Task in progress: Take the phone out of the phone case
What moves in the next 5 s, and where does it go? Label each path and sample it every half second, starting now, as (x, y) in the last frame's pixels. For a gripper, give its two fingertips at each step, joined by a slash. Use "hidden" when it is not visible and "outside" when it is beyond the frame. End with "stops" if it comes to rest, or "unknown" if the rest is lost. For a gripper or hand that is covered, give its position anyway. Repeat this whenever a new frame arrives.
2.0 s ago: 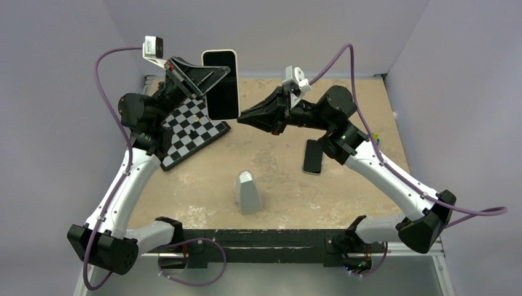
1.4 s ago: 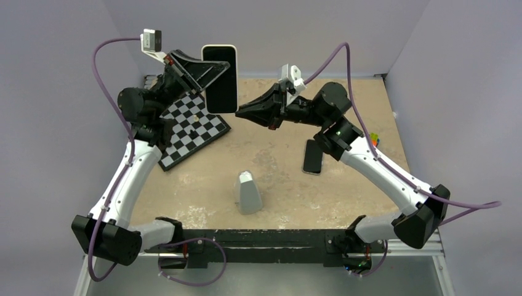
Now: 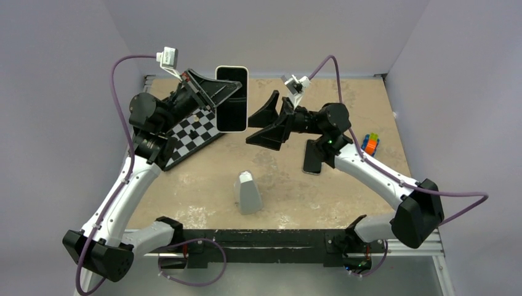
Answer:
robot's left gripper: (239, 82)/(240, 82) (239, 82)/(240, 82) (239, 83)/(240, 83) (239, 85)/(238, 85) (232, 75)/(231, 74) (238, 82)/(236, 82) (237, 75)/(236, 75) (241, 79)/(241, 79) stops
robot's right gripper: (246, 139)/(242, 123) (242, 131)/(239, 123) (238, 131)/(237, 126) (232, 135)/(232, 130) (226, 124)/(227, 116) (227, 131)/(227, 123) (229, 123)/(230, 120) (248, 134)/(252, 125) (252, 131)/(253, 128) (249, 126)/(249, 125) (248, 126)/(248, 124)

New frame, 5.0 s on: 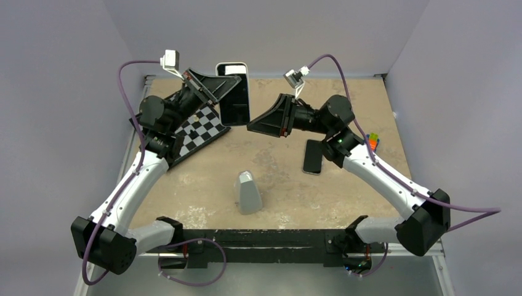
black smartphone: (233, 94) (235, 96) (238, 96) (252, 90) (254, 90) (254, 92) (257, 107) (270, 124) (290, 119) (295, 121) (296, 122)
white phone case: (233, 94) (235, 96) (238, 96) (252, 90) (254, 90) (254, 92) (247, 95) (245, 99) (260, 104) (263, 107) (260, 114)
robot's left gripper: (240, 77)/(240, 77) (243, 80)/(243, 79) (244, 94)/(248, 95) (233, 108)/(241, 117) (236, 113)/(239, 117) (244, 105)/(247, 107) (245, 107)/(246, 107) (240, 109)/(241, 108) (257, 105)/(258, 104) (255, 115)/(258, 114) (237, 110)/(256, 103)
robot's right gripper: (248, 126)/(248, 124) (244, 119)/(244, 118) (244, 113)/(244, 113) (256, 111)/(256, 111) (259, 112)/(258, 112) (257, 114)/(257, 114) (258, 119)/(258, 119) (273, 142)/(274, 141) (291, 138)/(292, 137) stops

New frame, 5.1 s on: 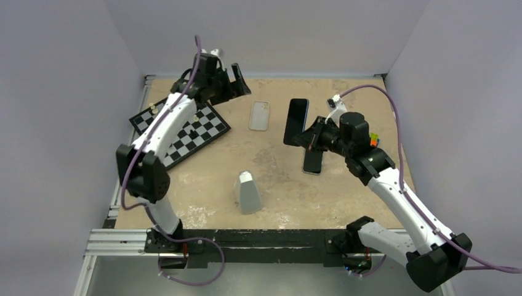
black smartphone: (296, 122) (349, 147) (381, 171) (386, 174) (385, 173) (385, 173) hidden hidden hidden hidden (385, 173)
black smartphone: (313, 156) (313, 156) (313, 156) (313, 156) (313, 156) (313, 156) (313, 156) (313, 156) (313, 156) (312, 156) (309, 140)
clear phone case: (313, 156) (313, 156) (313, 156) (313, 156) (313, 156) (313, 156) (313, 156) (313, 156) (313, 156) (312, 156) (309, 140)
robot's left gripper: (229, 99)/(250, 92) (216, 92)/(237, 92) (212, 115)/(234, 118) (216, 115)/(239, 121) (216, 115)/(239, 121) (216, 115)/(239, 121) (213, 115)/(237, 120) (214, 116)/(237, 121) (214, 116)/(238, 121) (216, 115)/(239, 121) (244, 122)/(259, 125)
robot's right gripper: (295, 138)/(296, 138) (339, 154)/(340, 154) (376, 171)/(377, 172) (376, 169)/(376, 170) (375, 163)/(376, 184) (338, 135)/(355, 149) (301, 144)/(322, 147) (303, 149)/(325, 151) (304, 152)/(326, 156) (304, 153)/(320, 155) (300, 136)/(317, 136)

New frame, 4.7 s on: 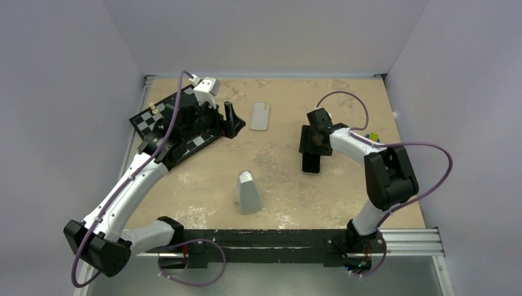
black smartphone: (312, 155) (303, 137) (286, 134) (272, 131) (262, 126) (258, 121) (256, 122) (252, 127) (249, 123) (247, 117) (252, 110)
clear phone case: (312, 155) (303, 137) (286, 134) (272, 131) (262, 126) (258, 121) (256, 122) (252, 127) (249, 123) (247, 117) (252, 110)
robot's left gripper: (224, 116)/(244, 122) (255, 121)/(267, 120) (263, 118)/(272, 115) (272, 117)/(274, 117) (250, 105)/(251, 105) (257, 105)/(257, 105) (257, 104)/(257, 105) (254, 109)/(254, 110) (253, 104)/(253, 105) (257, 99)/(257, 99) (260, 91)/(259, 90)
robot's right gripper: (304, 151)/(320, 153) (291, 130)/(307, 128) (275, 129)/(290, 126) (265, 128)/(281, 123) (269, 137)/(283, 127) (269, 154)/(270, 148) (268, 151)/(267, 144) (258, 156)/(258, 155) (251, 155)/(251, 152) (249, 147)/(249, 144) (259, 114)/(260, 113)

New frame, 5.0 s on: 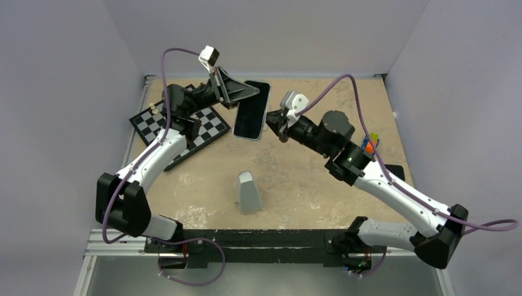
black smartphone: (252, 110) (254, 109) (248, 106) (247, 106) (245, 106) (245, 108) (243, 106) (245, 91) (246, 85) stops
clear phone case: (252, 110) (254, 109) (248, 106) (247, 106) (245, 106) (245, 108) (243, 106) (245, 91) (246, 85) stops
robot's left gripper: (259, 90)/(259, 89) (259, 88)/(258, 87) (252, 85)/(252, 84) (251, 85)/(250, 84) (249, 84)/(249, 83) (247, 74)/(246, 73) (253, 83)/(252, 82) (247, 63)/(247, 63) (244, 62)/(243, 62) (243, 59)/(242, 58) (241, 58)/(240, 57)
robot's right gripper: (259, 115)/(260, 114) (259, 132)/(269, 117) (260, 153)/(260, 135) (256, 145)/(254, 131) (251, 138)/(250, 133) (242, 128)/(242, 127) (255, 108)/(258, 105) (250, 130)/(255, 118) (243, 126)/(246, 114) (238, 114)/(242, 108) (236, 110)/(239, 107)

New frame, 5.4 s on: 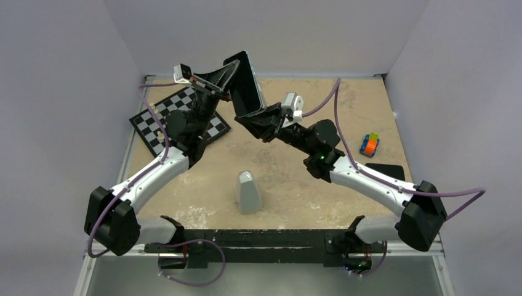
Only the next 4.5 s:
black smartphone: (245, 85) (238, 88) (239, 91) (243, 93) (245, 94) (248, 96) (252, 98) (257, 100) (259, 103) (261, 94)
clear phone case: (245, 85) (238, 88) (239, 91) (243, 93) (245, 94) (248, 96) (252, 98) (257, 100) (259, 103) (249, 78)
robot's left gripper: (242, 62)/(240, 61) (244, 69)/(242, 68) (242, 69)/(241, 69) (244, 71)/(243, 71) (245, 72)/(244, 72) (252, 77)/(251, 76) (259, 93)/(254, 95) (258, 114)/(248, 125) (255, 121)/(249, 133) (256, 109)/(256, 109)
robot's right gripper: (238, 113)/(240, 109) (243, 124)/(248, 111) (264, 134)/(267, 128) (259, 126)/(260, 124) (258, 122)/(259, 121) (254, 115)/(255, 114) (254, 111)/(254, 111) (261, 113)/(260, 114) (263, 118)/(263, 118) (262, 120)/(261, 120)

